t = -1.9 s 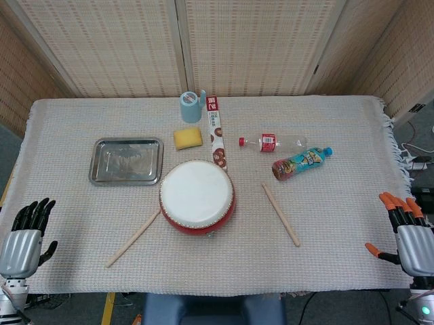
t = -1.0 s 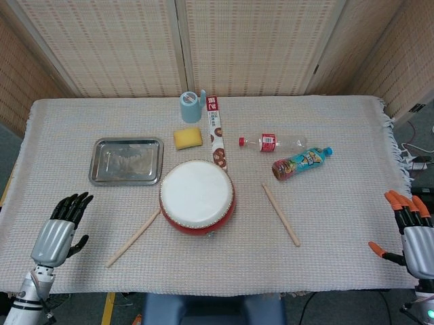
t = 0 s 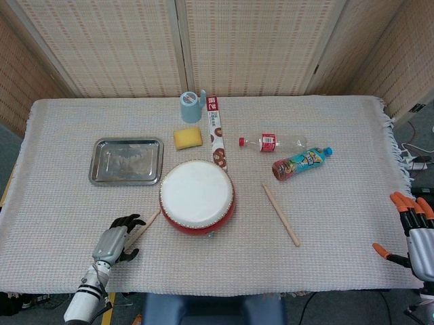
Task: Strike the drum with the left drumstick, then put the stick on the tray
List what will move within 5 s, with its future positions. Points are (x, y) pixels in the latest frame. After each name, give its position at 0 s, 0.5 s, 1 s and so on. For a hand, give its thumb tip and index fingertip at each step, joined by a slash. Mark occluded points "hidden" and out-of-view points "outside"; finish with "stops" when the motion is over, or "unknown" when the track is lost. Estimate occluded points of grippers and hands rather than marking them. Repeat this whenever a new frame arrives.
wooden drumstick: (134, 238) (134, 238) (134, 238) (133, 238) (132, 239) (131, 237) (133, 233) (127, 225) (123, 219) (127, 218) (129, 218)
left robot hand: (138, 250)/(145, 223) (138, 245)/(144, 221) (138, 241)/(143, 222) (134, 241)/(140, 228) (140, 241)/(144, 226) (139, 238)/(145, 228) (138, 238)/(144, 231) (131, 232)/(136, 225) (125, 225)/(128, 218) (127, 223)/(133, 213) (129, 222)/(137, 211)

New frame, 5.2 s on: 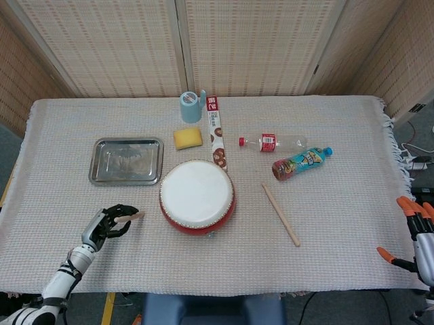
wooden drumstick: (129, 217) (113, 222) (115, 223) (123, 226) (132, 230) (138, 232) (140, 234) (140, 235) stops
left robot hand: (130, 221)/(138, 211) (118, 221)/(126, 214) (116, 216)/(120, 215) (128, 217)/(132, 215) (141, 235)/(144, 233) (146, 244)/(148, 244) (147, 246)/(150, 248) (148, 245)/(145, 252) (152, 248)/(143, 255) (153, 257)/(139, 255) (149, 248)/(138, 254)

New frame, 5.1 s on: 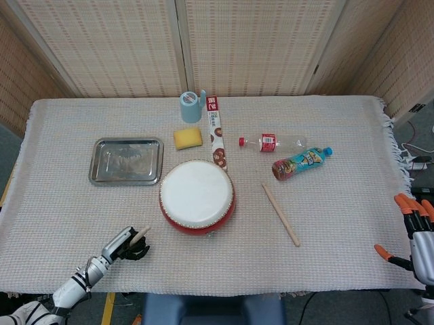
wooden drumstick: (138, 238) (118, 219) (111, 195) (131, 184) (142, 185) (146, 186) (150, 186) (153, 181) (151, 182) (153, 182) (154, 180)
left robot hand: (149, 246)/(138, 254) (127, 223)/(120, 228) (115, 199)/(111, 204) (134, 187)/(130, 192) (149, 187)/(145, 192) (152, 188)/(147, 193) (154, 187)/(150, 193) (156, 185)/(151, 193) stops
right robot hand: (376, 246)/(395, 196) (377, 241)/(396, 192) (375, 233)/(392, 183) (375, 233)/(392, 184) (376, 235)/(393, 185) stops

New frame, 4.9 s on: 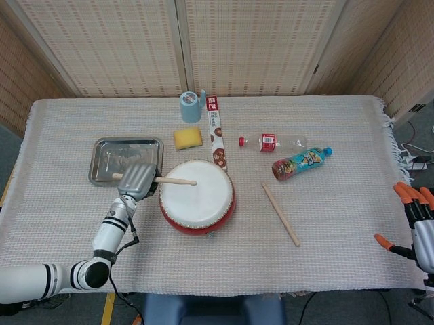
wooden drumstick: (155, 179) (152, 182) (153, 179) (152, 184) (154, 181) (151, 185) (149, 178) (139, 173) (109, 158) (119, 157) (119, 157)
left robot hand: (158, 183)/(152, 193) (156, 184)/(150, 191) (155, 183)/(149, 192) (155, 187)/(150, 193) (158, 184)/(151, 194) (155, 187)/(149, 193) (150, 183)/(144, 192) (141, 178)/(134, 188) (112, 163)/(106, 172) (122, 162)/(118, 165) (117, 163)/(124, 141)

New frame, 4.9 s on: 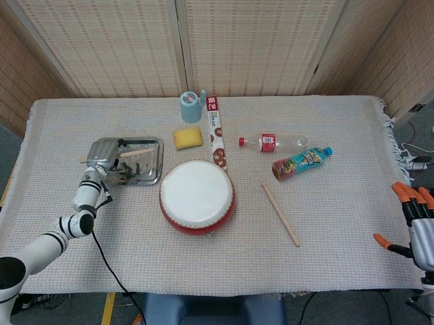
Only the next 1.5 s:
wooden drumstick: (117, 156) (123, 162) (126, 163) (127, 164)
left robot hand: (118, 162)/(125, 144) (113, 168)/(119, 132) (104, 162)/(106, 127) (79, 185)/(79, 151)

